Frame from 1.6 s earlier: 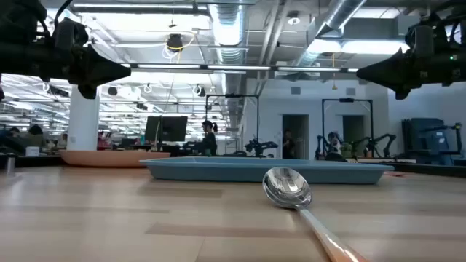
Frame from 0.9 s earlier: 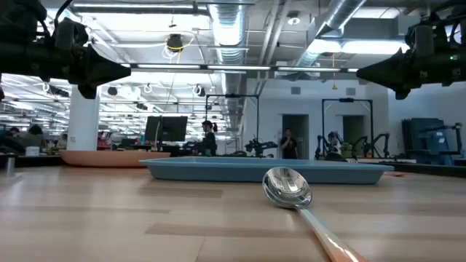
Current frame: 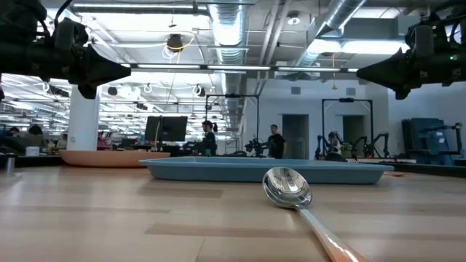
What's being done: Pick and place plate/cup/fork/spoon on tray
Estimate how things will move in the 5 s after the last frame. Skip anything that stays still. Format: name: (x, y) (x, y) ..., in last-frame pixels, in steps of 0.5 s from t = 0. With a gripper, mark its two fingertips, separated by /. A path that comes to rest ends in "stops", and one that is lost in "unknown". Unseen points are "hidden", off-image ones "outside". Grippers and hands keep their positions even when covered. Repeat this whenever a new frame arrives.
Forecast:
blue tray: (267, 170) (267, 170) (267, 170) (267, 170) (267, 170) (267, 170) (267, 170) (267, 170) (268, 168) (269, 162) (277, 149)
robot's right gripper: (357, 75)/(357, 76) (357, 75)/(357, 76) (357, 74)/(357, 75) (359, 53)/(358, 55) (347, 56)/(347, 56) (328, 78)/(328, 78) (304, 98)/(304, 99) (300, 146)/(299, 142) (309, 181)/(306, 172) (308, 177)/(308, 176) (294, 146)/(295, 146)

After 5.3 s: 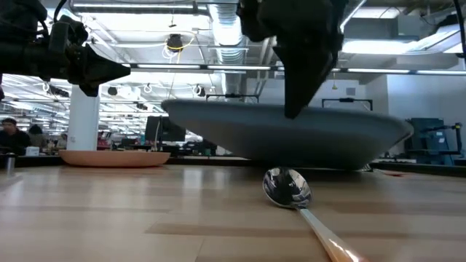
blue tray: (288, 134) (285, 108) (326, 98) (316, 163) (315, 175) (315, 175) (315, 175) (316, 173) (301, 169) (288, 168) (280, 168)
metal spoon with orange handle: (312, 217) (312, 217) (312, 217) (337, 191) (371, 196) (379, 198) stops
robot's right gripper: (288, 118)/(290, 118) (242, 62)/(246, 65) (203, 46)/(209, 50) (158, 115)/(161, 117) (161, 105)/(171, 112) (305, 112)/(307, 115) (362, 178)/(351, 168) (335, 182)/(332, 179) (302, 173)/(300, 172) (272, 170)/(271, 169) (272, 171)/(270, 170)

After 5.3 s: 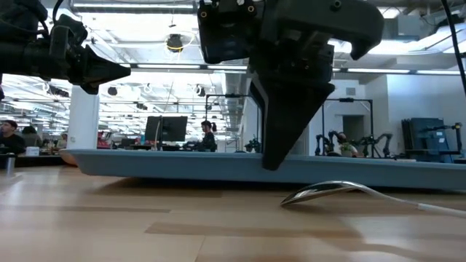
blue tray: (275, 168) (271, 172) (267, 176) stops
robot's right gripper: (267, 170)/(265, 169) (263, 169)/(262, 168) (251, 138)/(253, 145) (285, 150)/(285, 150) (267, 131)/(267, 131) (292, 116)/(292, 117) (365, 139)/(370, 138) (385, 158)/(394, 155) (381, 162)/(389, 161) (381, 168)/(389, 167) (380, 170)/(386, 169)

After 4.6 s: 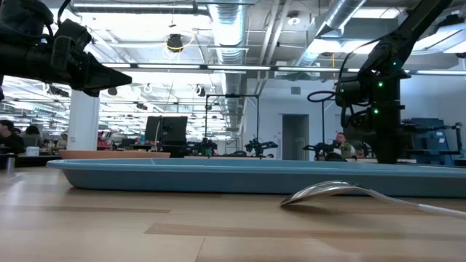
metal fork with orange handle: hidden hidden (381, 163) (382, 150) (380, 135) (375, 132) (375, 157) (380, 160) (382, 163) (384, 167) (384, 167)
robot's right gripper: (381, 168)/(389, 167) (381, 173)/(387, 172) (379, 168)/(380, 168) (367, 151)/(368, 151) (362, 132)/(364, 132) (355, 125)/(357, 126) (355, 161)/(357, 161) (369, 163)/(371, 163) (367, 164)/(369, 163) (369, 171)/(370, 171) (365, 171)/(367, 171)

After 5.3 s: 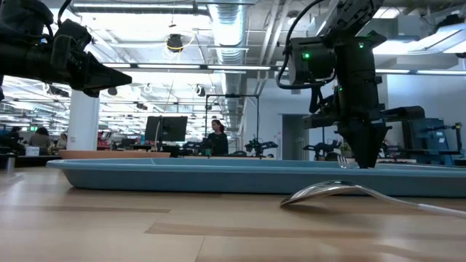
robot's left gripper: (131, 80)/(131, 80) (131, 80)/(131, 80) (131, 80)/(131, 80) (131, 80)/(131, 80) (131, 80)/(131, 80) (131, 80)/(131, 80) (131, 80)/(131, 80) (131, 80)/(131, 80) (131, 81)/(131, 81) (128, 105)/(128, 105) (129, 118)/(129, 118)
robot's right gripper: (365, 171)/(366, 171) (366, 173)/(368, 172) (376, 172)/(377, 171) (375, 172)/(376, 171) (371, 172)/(373, 172) (372, 183)/(374, 182) (365, 180)/(376, 178) (365, 175)/(380, 172) (308, 126)/(314, 129) (250, 108)/(250, 108) (237, 102)/(237, 102)

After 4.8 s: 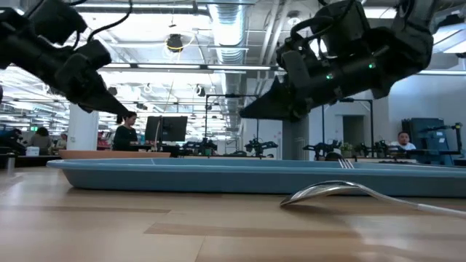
salmon-pink plate: (114, 158) (114, 158) (114, 157) (114, 153) (128, 138) (173, 122) (220, 129) (231, 137) (242, 139) (245, 144) (249, 148)
robot's left gripper: (128, 112)/(128, 112) (132, 129)/(133, 129) (130, 145)/(132, 149) (120, 162)/(120, 165) (131, 131)/(131, 131) (166, 102)/(166, 102) (226, 120)/(226, 120) (238, 134)/(238, 134) (257, 135)/(257, 135) (265, 151)/(265, 151) (266, 152)/(268, 152)
robot's right gripper: (242, 112)/(242, 112) (238, 82)/(238, 83) (243, 83)/(243, 83) (244, 83)/(244, 83) (244, 84)/(243, 84) (286, 72)/(286, 72) (311, 62)/(311, 62) stops

